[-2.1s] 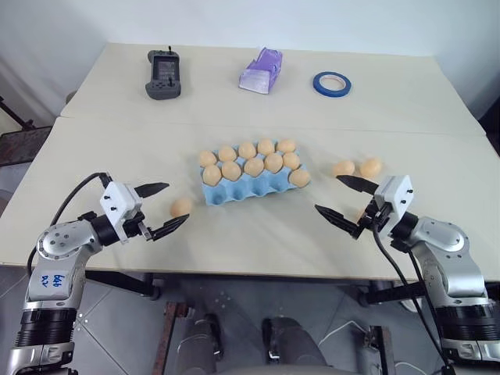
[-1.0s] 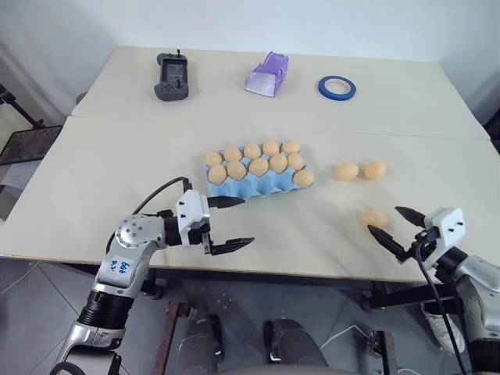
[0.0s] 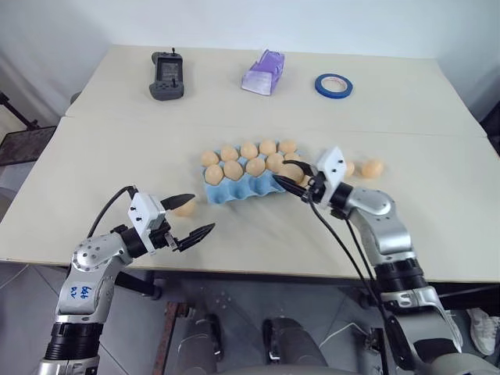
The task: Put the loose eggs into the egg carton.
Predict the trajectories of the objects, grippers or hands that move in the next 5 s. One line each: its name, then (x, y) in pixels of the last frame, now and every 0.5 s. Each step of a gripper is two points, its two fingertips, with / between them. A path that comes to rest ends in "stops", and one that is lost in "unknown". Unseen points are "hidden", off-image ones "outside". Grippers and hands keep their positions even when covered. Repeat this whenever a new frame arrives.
brown egg: (291, 173) (282, 179) (285, 182) (280, 181) (279, 181) (278, 181) hidden hidden (281, 179) stops
brown egg: (372, 168) (372, 168) (377, 171) (371, 168) (370, 167) (368, 167) (319, 164) (257, 171) (260, 182) stops
left gripper: (195, 195)/(216, 223) (200, 193)/(220, 222) (236, 191)/(252, 224) (250, 188)/(265, 221) (240, 192)/(256, 225) (230, 195)/(247, 228) (213, 200)/(232, 231) (197, 206)/(218, 234) (203, 205)/(224, 234) (233, 201)/(249, 233) (233, 198)/(250, 231)
right gripper: (282, 162)/(272, 175) (301, 162)/(279, 185) (382, 189)/(352, 205) (397, 178)/(363, 187) (386, 169)/(357, 176) (376, 160)/(350, 165) (326, 158)/(303, 166) (261, 161)/(242, 179) (277, 167)/(257, 192) (359, 182)/(329, 197) (350, 172)/(327, 180)

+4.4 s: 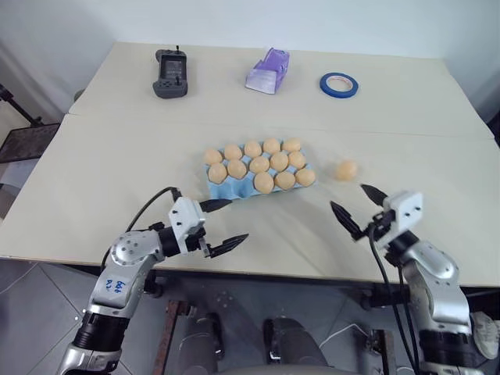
brown egg: (346, 170) (344, 169) (343, 168) (327, 167) (301, 166) (323, 165) (325, 161) (323, 163) (303, 164) (271, 166) (235, 176)
left gripper: (233, 202)/(249, 234) (233, 199)/(250, 232) (233, 196)/(251, 230) (212, 196)/(234, 226) (182, 198)/(209, 224) (225, 190)/(245, 223) (233, 193)/(252, 225) (233, 193)/(253, 226) (221, 195)/(241, 225) (199, 200)/(221, 229) (187, 201)/(211, 228)
right gripper: (360, 184)/(330, 201) (352, 174)/(327, 184) (344, 163)/(325, 167) (326, 150)/(307, 157) (300, 133)/(277, 150) (344, 140)/(315, 152) (337, 158)/(312, 168) (328, 155)/(306, 164) (300, 154)/(285, 165) (263, 154)/(250, 167) (237, 152)/(219, 177)

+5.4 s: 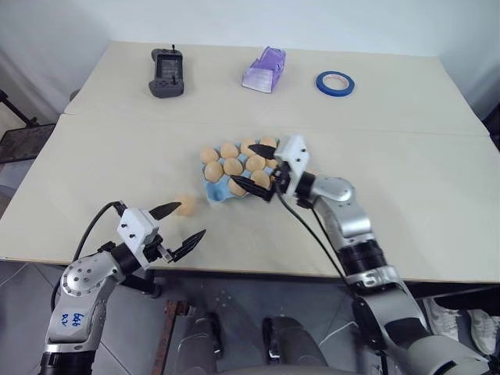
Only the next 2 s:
brown egg: (184, 205) (177, 206) (183, 206) (183, 205) (207, 182)
left gripper: (182, 203)/(206, 229) (128, 220)/(158, 241) (150, 196)/(178, 215) (180, 190)/(197, 203) (213, 170)/(225, 182)
right gripper: (248, 146)/(230, 175) (294, 188)/(284, 223) (292, 197)/(284, 234) (288, 195)/(279, 232) (289, 194)/(279, 229)

